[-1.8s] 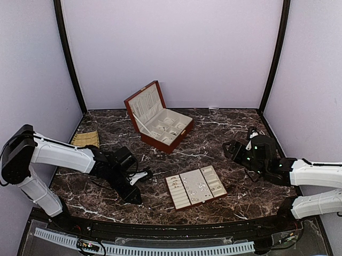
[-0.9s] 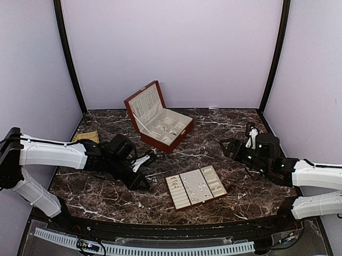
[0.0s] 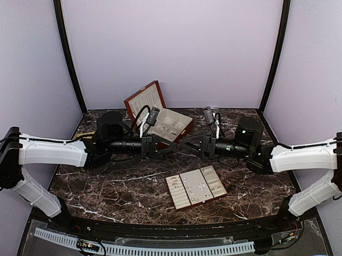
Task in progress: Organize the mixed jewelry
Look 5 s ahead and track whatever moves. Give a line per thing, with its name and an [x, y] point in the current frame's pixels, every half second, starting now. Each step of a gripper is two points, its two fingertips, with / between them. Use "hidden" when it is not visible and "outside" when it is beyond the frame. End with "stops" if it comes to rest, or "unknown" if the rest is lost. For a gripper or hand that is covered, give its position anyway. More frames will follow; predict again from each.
tiny stud earring: [178, 146] [175, 147] [174, 147] [174, 146] [174, 146] [173, 146] [173, 146] [172, 147] [172, 147] [172, 148] [168, 152]
robot's right gripper: [180, 144]/[182, 141] [176, 148]/[177, 145] [176, 148]/[176, 145] [174, 150]/[174, 148] [174, 149]/[174, 148] [174, 148]/[174, 147] [174, 146]/[175, 145] [173, 145]/[175, 143] [172, 149]/[173, 147] stops

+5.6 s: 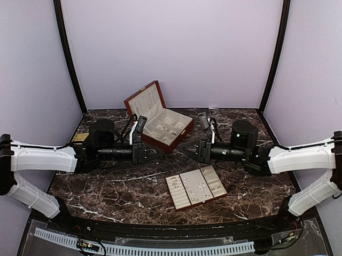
tiny stud earring: [158, 163] [158, 163] [158, 163] [158, 163] [158, 163] [158, 163] [158, 163] [159, 161] [164, 149] [176, 143] [179, 141]
robot's left gripper: [161, 151]/[163, 152] [153, 159]/[157, 159] [154, 159]/[158, 159] [154, 161]/[158, 162] [156, 161]/[158, 161] [157, 161]/[158, 161] [158, 161]/[158, 161] [158, 160]/[158, 160] [163, 146]/[163, 146] [175, 142]/[175, 142] [178, 141]/[178, 141]
robot's right gripper: [178, 148]/[180, 148] [192, 145]/[197, 145] [205, 145]/[211, 146] [204, 144]/[210, 145] [204, 145]/[209, 146] [203, 146]/[209, 147] [203, 146]/[208, 148] [205, 147]/[210, 149] [204, 143]/[211, 144] [196, 138]/[201, 138] [182, 145]/[185, 144]

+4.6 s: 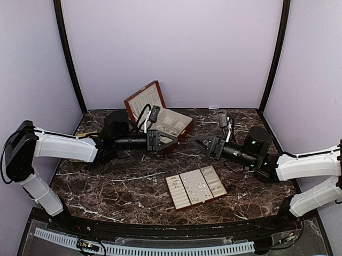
tiny stud earring: [178, 142] [180, 141] [179, 141] [179, 141] [178, 141] [179, 141] [179, 142] [186, 149] [191, 157] [198, 158] [198, 162]
robot's left gripper: [176, 140]/[177, 140] [178, 142]/[178, 142] [178, 142]/[178, 142] [178, 142]/[178, 142] [178, 141]/[178, 141] [178, 141]/[178, 141] [178, 141]/[178, 141] [173, 141]/[176, 140] [164, 159]/[169, 159] [161, 161]/[166, 162] [150, 177]/[157, 178]
robot's right gripper: [191, 140]/[195, 139] [180, 142]/[183, 141] [178, 142]/[180, 141] [178, 143]/[180, 142] [179, 143]/[180, 143] [179, 143]/[180, 143] [179, 143]/[180, 143] [185, 145]/[186, 144] [191, 160]/[193, 159] [197, 157]/[202, 157] [199, 164]/[206, 164]

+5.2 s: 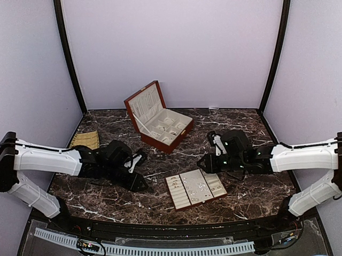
tiny stud earring: [197, 164] [195, 162] [195, 162] [196, 162] [196, 162] [196, 161] [189, 154] [182, 148] [179, 149] stops
tiny earring back: [142, 206] [142, 206] [142, 206] [142, 206] [142, 206] [143, 198] [161, 173] [178, 148] stops
robot's left gripper: [142, 185]/[147, 187] [134, 198]/[138, 200] [134, 201]/[140, 204] [137, 204]/[140, 205] [139, 203]/[140, 204] [140, 198]/[140, 198] [159, 161]/[159, 161] [176, 147]/[176, 147] stops
robot's right gripper: [198, 163]/[205, 163] [196, 161]/[203, 161] [196, 162]/[203, 161] [196, 162]/[203, 161] [196, 162]/[204, 162] [197, 161]/[205, 160] [192, 148]/[198, 147] [183, 148]/[185, 146] [180, 149]/[180, 147] [179, 149]/[179, 147] [177, 148]/[177, 147]

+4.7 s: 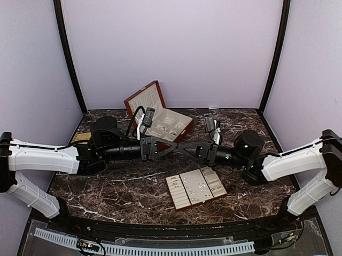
tiny stud earring: [178, 147] [176, 148] [175, 148] [175, 148] [174, 148] [174, 147] [174, 147] [174, 148] [176, 149] [181, 153] [189, 155]
tiny earring back: [177, 146] [176, 147] [175, 148] [175, 147] [174, 147] [174, 146] [174, 148] [173, 153] [167, 164] [155, 182] [155, 186]
robot's left gripper: [176, 146]/[176, 146] [176, 148]/[176, 148] [174, 148]/[174, 148] [173, 147]/[173, 147] [173, 146]/[173, 146] [173, 146]/[173, 146] [172, 146]/[172, 146] [172, 147]/[172, 147] [171, 148]/[173, 148] [157, 155]/[161, 155] [147, 179]/[154, 180]
robot's right gripper: [178, 148]/[178, 147] [177, 148]/[176, 147] [176, 149]/[176, 148] [175, 149]/[175, 148] [175, 149]/[174, 149] [174, 148]/[174, 148] [174, 148]/[174, 148] [174, 148]/[174, 148] [175, 150]/[176, 150] [181, 155]/[183, 155] [191, 154]/[197, 154]

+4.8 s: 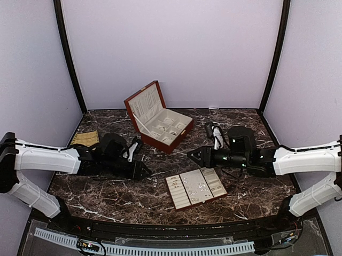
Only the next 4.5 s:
tiny stud earring: [187, 154] [193, 156] [194, 156] [194, 156] [195, 155] [196, 154] [196, 147] [195, 144] [186, 146] [173, 150]
tiny earring back: [155, 186] [155, 186] [155, 186] [155, 186] [155, 186] [161, 170] [173, 154] [174, 152] [172, 151] [170, 151]
robot's left gripper: [145, 172]/[151, 173] [151, 180]/[158, 183] [153, 182]/[157, 184] [155, 183]/[157, 184] [155, 185]/[155, 185] [157, 172]/[157, 172] [172, 153]/[172, 153] [173, 151]/[173, 150] [172, 151]/[171, 151] [169, 152]/[169, 151]
robot's right gripper: [187, 155]/[193, 154] [194, 156]/[202, 156] [195, 156]/[203, 156] [196, 156]/[203, 156] [196, 155]/[204, 156] [200, 155]/[209, 157] [197, 146]/[210, 148] [198, 141]/[209, 142] [175, 149]/[182, 145] [171, 147]/[175, 146]

